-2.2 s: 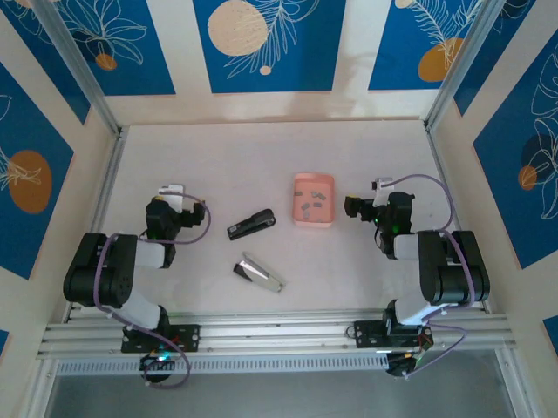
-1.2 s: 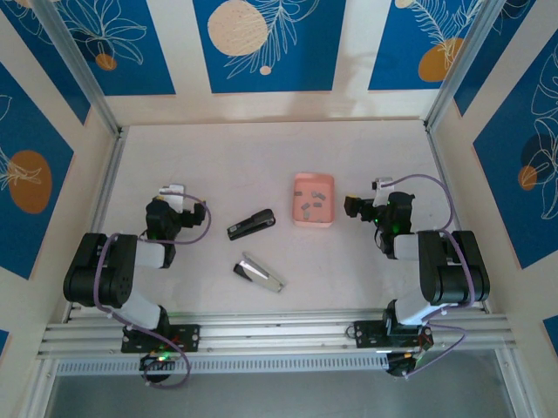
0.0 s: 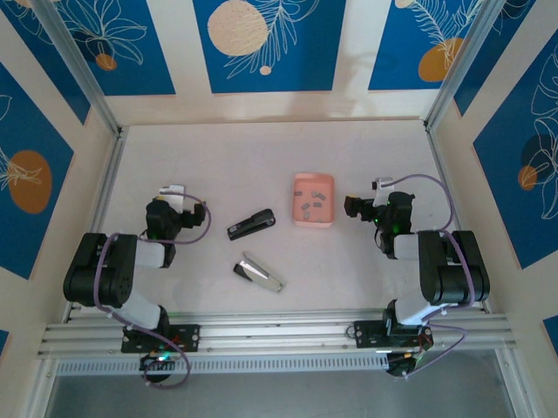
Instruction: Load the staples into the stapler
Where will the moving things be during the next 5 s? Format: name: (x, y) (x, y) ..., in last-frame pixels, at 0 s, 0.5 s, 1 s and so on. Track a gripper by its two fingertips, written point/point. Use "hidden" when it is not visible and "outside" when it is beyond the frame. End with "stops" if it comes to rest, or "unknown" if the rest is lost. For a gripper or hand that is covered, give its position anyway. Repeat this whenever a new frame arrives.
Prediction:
silver stapler: (260, 272) (260, 272) (260, 272) (260, 272) (260, 272) (260, 272) (260, 272) (264, 268) (263, 251) (254, 241) (246, 236)
robot's left gripper: (169, 198)/(199, 201) (169, 198)/(199, 201) (171, 198)/(199, 201) (167, 189)/(189, 186) (182, 224)/(199, 216) (189, 237)/(203, 226) (190, 236)/(203, 225) (192, 235)/(204, 225) (206, 225)/(214, 218) (226, 221)/(234, 221) (238, 222)/(244, 223)
robot's right gripper: (350, 196)/(377, 194) (351, 195)/(378, 194) (354, 193)/(381, 193) (329, 181)/(357, 179) (267, 274)/(293, 256) (251, 282)/(272, 258) (253, 289)/(267, 265) (260, 278)/(268, 267) (258, 256)/(268, 251) (246, 245)/(254, 241) (237, 241)/(245, 237)

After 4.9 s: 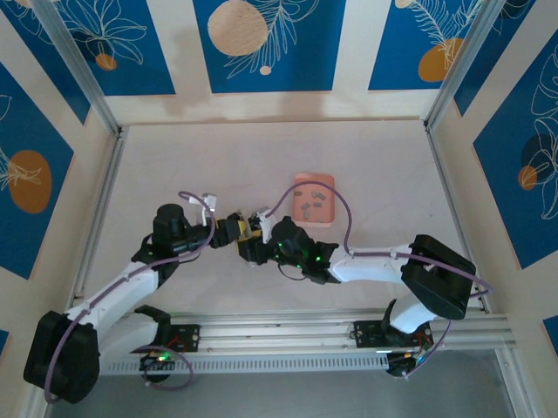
silver stapler: (246, 236) (246, 235) (246, 234) (246, 234) (246, 237) (247, 241) (248, 245) (247, 250) (246, 253) (252, 251) (262, 249)
robot's left gripper: (237, 223)/(245, 225) (235, 219)/(242, 221) (233, 218)/(240, 220) (234, 218)/(238, 219) (234, 220)/(238, 223) (239, 227)/(242, 233) (242, 234)/(244, 240) (242, 236)/(245, 242) (245, 237)/(247, 243) (250, 234)/(251, 240) (257, 227)/(261, 244)
robot's right gripper: (238, 242)/(246, 237) (237, 240)/(245, 235) (238, 239)/(246, 235) (239, 239)/(246, 235) (244, 235)/(258, 227) (266, 228)/(279, 224) (259, 229)/(271, 228) (260, 235)/(270, 236) (262, 241)/(271, 243) (263, 243)/(268, 243) (277, 241)/(278, 241)

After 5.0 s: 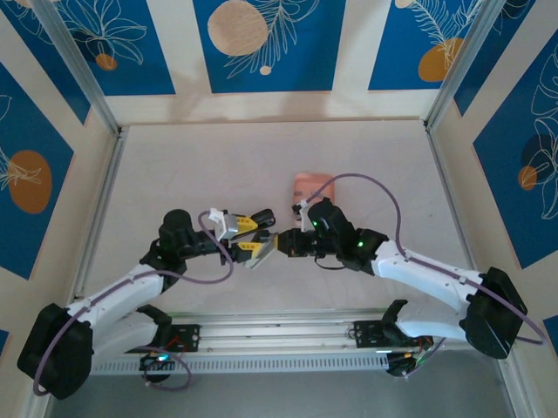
silver stapler: (262, 249) (274, 251) (281, 250) (289, 248) (292, 236) (288, 223) (290, 224) (293, 223) (293, 221) (295, 222) (298, 224)
robot's left gripper: (257, 227)/(261, 244) (262, 224)/(266, 247) (275, 240)/(276, 247) (278, 238)/(279, 243) (282, 220)/(283, 225) (277, 200)/(278, 206) (281, 200)/(282, 207) (285, 199)/(285, 205) stops
robot's right gripper: (276, 242)/(278, 242) (289, 244)/(291, 243) (289, 247)/(290, 246) (317, 245)/(318, 246) (326, 245)/(329, 247) (327, 250)/(335, 255) (308, 243)/(316, 225) (293, 240)/(292, 221) (295, 237)/(294, 218) (302, 234)/(304, 215) (293, 233)/(294, 214)

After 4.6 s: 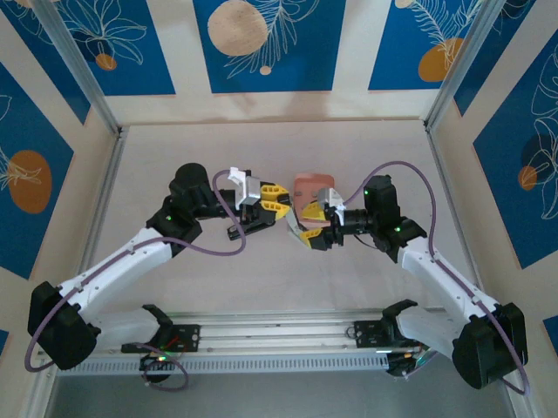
silver stapler: (296, 222) (298, 224) (307, 225) (340, 220) (359, 229) (355, 232) (348, 233) stops
robot's left gripper: (288, 198)/(288, 205) (289, 199)/(289, 206) (282, 187)/(286, 208) (257, 191)/(271, 210) (248, 202)/(264, 217) (243, 205)/(259, 219) (236, 214)/(255, 227) (248, 207)/(264, 222) (259, 209)/(271, 224) (261, 215)/(269, 226) (262, 219)/(266, 225)
robot's right gripper: (299, 235)/(301, 215) (291, 234)/(292, 216) (295, 228)/(296, 222) (335, 212)/(341, 212) (361, 224)/(367, 226) (354, 219)/(361, 221) (341, 219)/(354, 220) (328, 218)/(342, 219) (317, 230)/(330, 232) (321, 235)/(334, 237) (323, 235)/(334, 236)

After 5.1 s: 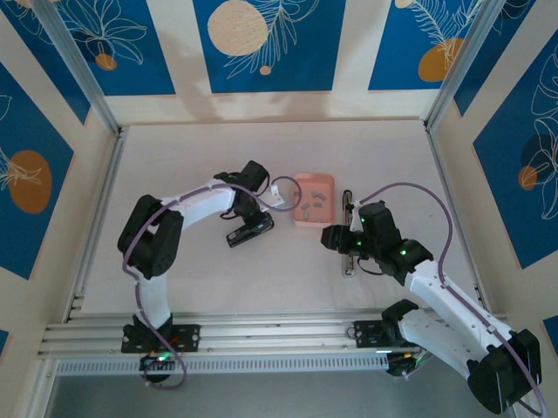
black stapler: (250, 230) (260, 239) (267, 245) (270, 245) (274, 245) (275, 247) (277, 247) (278, 243) (278, 238) (278, 234) (278, 229)
robot's left gripper: (261, 220)/(265, 226) (266, 225)/(269, 231) (272, 231)/(274, 238) (273, 233)/(275, 241) (278, 232)/(279, 240) (280, 236)/(281, 243) (280, 234)/(282, 242) (286, 217)/(287, 225) (286, 210)/(288, 218) (286, 210)/(288, 218) (289, 205)/(290, 214)
robot's right gripper: (322, 235)/(334, 237) (310, 236)/(320, 237) (293, 242)/(302, 242) (287, 237)/(295, 238) (288, 237)/(297, 238) (290, 240)/(298, 242) (302, 251)/(308, 253) (304, 261)/(310, 264) (304, 258)/(312, 258) (301, 236)/(306, 236) (285, 239)/(289, 239)

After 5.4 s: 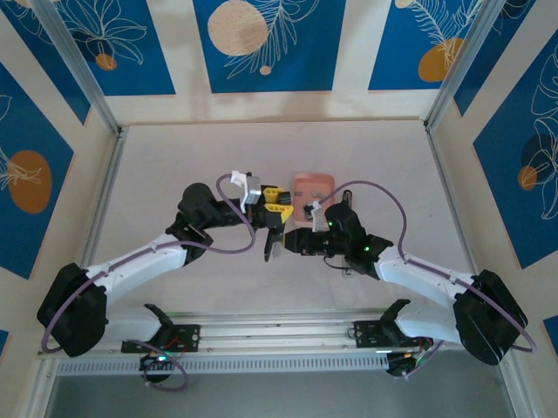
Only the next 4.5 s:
black stapler: (277, 226) (277, 222) (283, 223) (292, 225) (297, 221) (328, 219) (359, 216) (372, 222) (373, 227) (371, 233)
robot's left gripper: (291, 199)/(293, 207) (282, 194)/(285, 202) (291, 201)/(293, 210) (299, 199)/(300, 207) (300, 194)/(301, 203) (294, 178)/(300, 199) (283, 173)/(297, 188) (285, 184)/(300, 198) (285, 189)/(300, 201) (286, 193)/(302, 203)
robot's right gripper: (281, 240)/(285, 241) (287, 234)/(296, 230) (291, 245)/(298, 226) (292, 237)/(296, 218) (287, 228)/(287, 213) (298, 216)/(300, 210) (349, 197)/(354, 195) (371, 214)/(377, 215) (372, 215)/(378, 215) (368, 225)/(373, 226)

